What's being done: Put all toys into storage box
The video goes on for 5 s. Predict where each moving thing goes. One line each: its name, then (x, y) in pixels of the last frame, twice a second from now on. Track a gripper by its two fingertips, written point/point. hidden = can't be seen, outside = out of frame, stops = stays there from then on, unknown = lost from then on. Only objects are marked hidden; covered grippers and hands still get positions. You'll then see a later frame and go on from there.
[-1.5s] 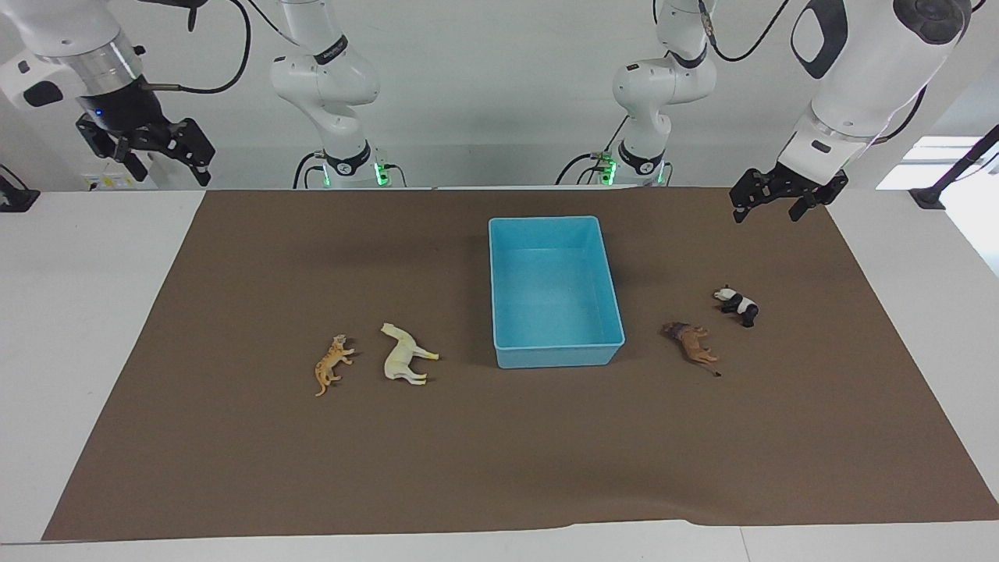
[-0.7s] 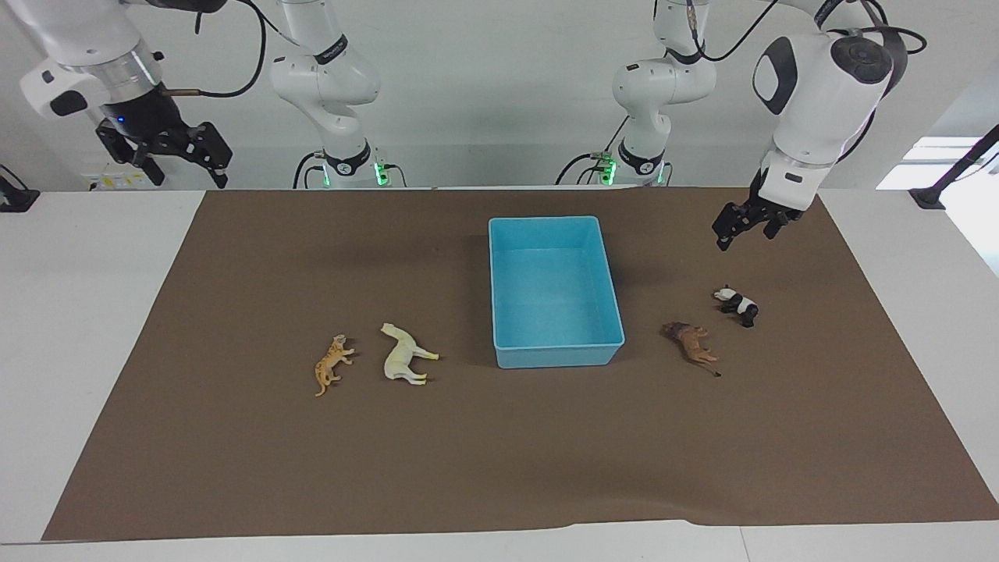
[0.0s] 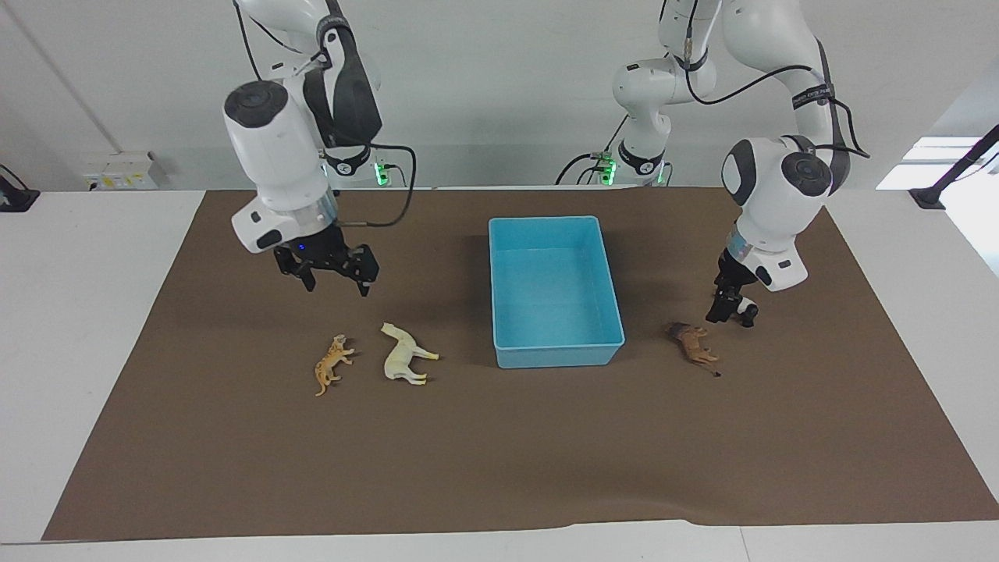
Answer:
cream toy horse: (404, 354) (404, 354) (404, 354) (405, 355) (404, 356) (395, 356) (347, 329) (336, 323) (334, 322) (383, 309) (528, 296)
brown toy lion: (690, 342) (690, 342) (690, 342) (690, 342) (693, 342) (698, 342) (713, 343) (658, 314) (559, 321) (538, 314) (534, 318)
robot's left gripper: (713, 320)/(720, 286) (701, 336)/(706, 303) (664, 342)/(671, 309) (669, 345)/(675, 312) (672, 343)/(677, 317) (674, 338)/(676, 324) (689, 341)/(691, 325) (630, 303)/(636, 288) (567, 289)/(581, 270) (696, 291)/(722, 264) (756, 300)/(785, 281)
robot's right gripper: (313, 289)/(363, 294) (358, 351)/(403, 356) (380, 358)/(423, 363) (382, 359)/(425, 363) (394, 364)/(413, 365) (383, 362)/(402, 364) (335, 329)/(357, 333) (324, 323)/(347, 327) (323, 321)/(346, 326) (362, 313)/(384, 317) (510, 295)/(532, 298)

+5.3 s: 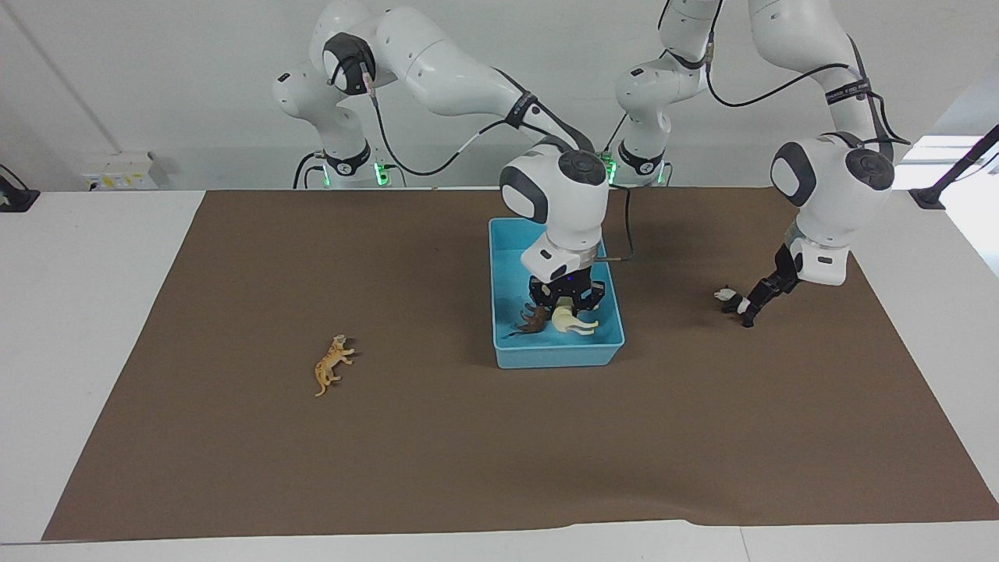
orange toy tiger: (331, 364) (331, 364) (331, 364) (331, 364) (331, 364) (331, 364) (331, 364) (332, 363) (331, 356) (411, 325) (537, 283)
black and white toy panda: (738, 306) (738, 306) (738, 306) (738, 306) (738, 305) (749, 302) (727, 296) (635, 294) (593, 307) stops
robot's left gripper: (756, 310)/(785, 291) (760, 326)/(782, 304) (755, 334)/(774, 310) (747, 331)/(765, 308) (747, 327)/(757, 315) (756, 328)/(766, 316) (750, 321)/(760, 306) (637, 322)/(647, 306) (603, 316)/(620, 291) (677, 297)/(699, 267) (737, 249)/(773, 228)
robot's right gripper: (553, 318)/(572, 320) (520, 308)/(565, 320) (362, 313)/(411, 334) (281, 352)/(313, 381) (310, 361)/(334, 389) (319, 361)/(346, 386) (318, 361)/(344, 383) (323, 366)/(339, 381) (323, 360)/(341, 376) (382, 326)/(407, 339) (538, 283)/(566, 289)

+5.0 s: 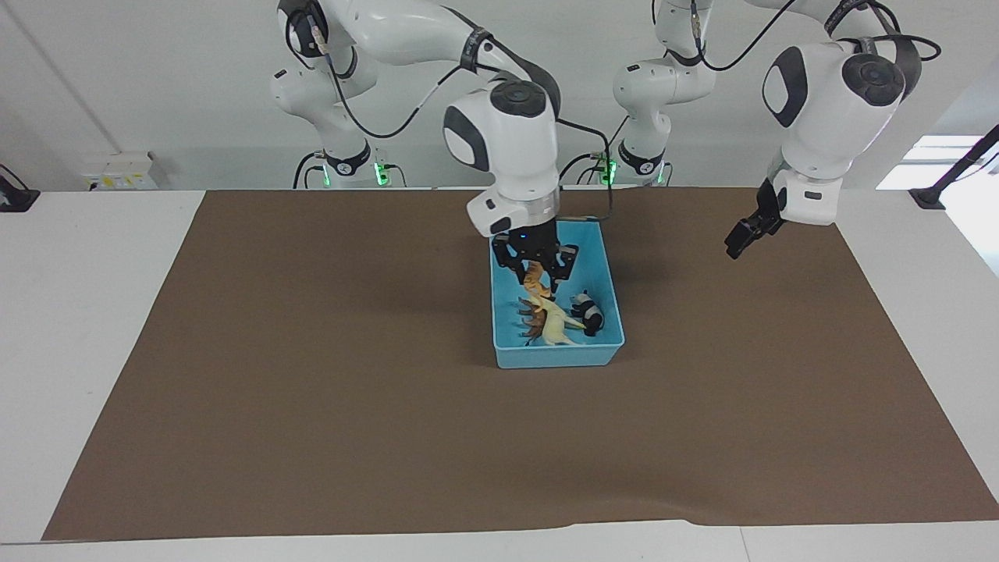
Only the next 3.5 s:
orange toy tiger: (535, 283) (549, 286) (562, 289) stops
robot's left gripper: (736, 253)/(770, 231) (744, 230)/(789, 221) (730, 233)/(777, 230) (729, 233)/(776, 233) (721, 241)/(767, 241) (715, 243)/(762, 243) (719, 247)/(766, 248) (723, 245)/(771, 246)
robot's right gripper: (528, 284)/(556, 290) (552, 299)/(584, 305) (517, 283)/(561, 298) (360, 286)/(410, 303) (200, 281)/(260, 288) (147, 198)/(207, 204) (162, 194)/(217, 200) (153, 198)/(209, 204)

